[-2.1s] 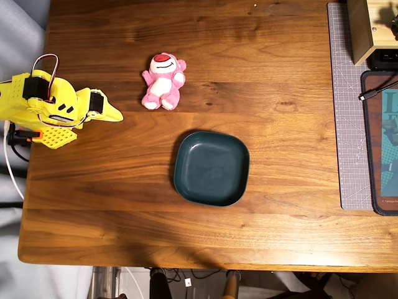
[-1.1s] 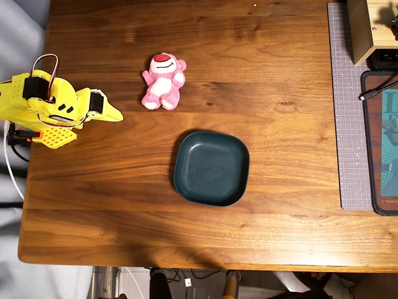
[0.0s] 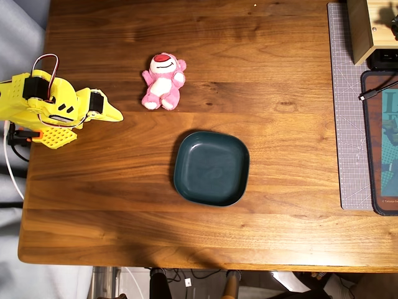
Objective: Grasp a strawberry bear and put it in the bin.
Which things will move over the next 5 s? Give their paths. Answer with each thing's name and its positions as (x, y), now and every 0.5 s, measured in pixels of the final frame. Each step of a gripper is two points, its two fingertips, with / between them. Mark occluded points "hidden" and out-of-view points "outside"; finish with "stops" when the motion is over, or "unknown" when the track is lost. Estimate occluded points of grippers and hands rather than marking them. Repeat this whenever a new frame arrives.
pink plush bear: (164, 82) (164, 82) (164, 82) (164, 82) (164, 82) (164, 82) (164, 82) (163, 84) (162, 87) (160, 90) (170, 102)
yellow gripper: (123, 118)/(121, 118) (123, 118)/(121, 118) (123, 118)/(121, 118) (122, 114)/(120, 114) (126, 106)/(122, 108) (157, 82)/(135, 89) (179, 74)/(146, 84) (182, 80)/(151, 87) (179, 84)/(155, 89) (175, 88)/(158, 90) (184, 101)/(170, 101)

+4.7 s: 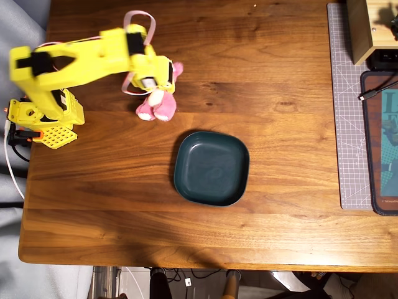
pink plush bear: (160, 91) (178, 109) (195, 127) (209, 144) (215, 161) (218, 163) (211, 177) (210, 181) stops
yellow gripper: (173, 90)/(159, 90) (190, 109)/(176, 108) (207, 128)/(194, 126) (220, 146)/(206, 143) (227, 164)/(211, 159) (238, 168)/(210, 159) (229, 163)/(212, 159) (192, 148)/(182, 145) (150, 130)/(144, 129) (116, 116)/(114, 116) (119, 121)/(118, 121)

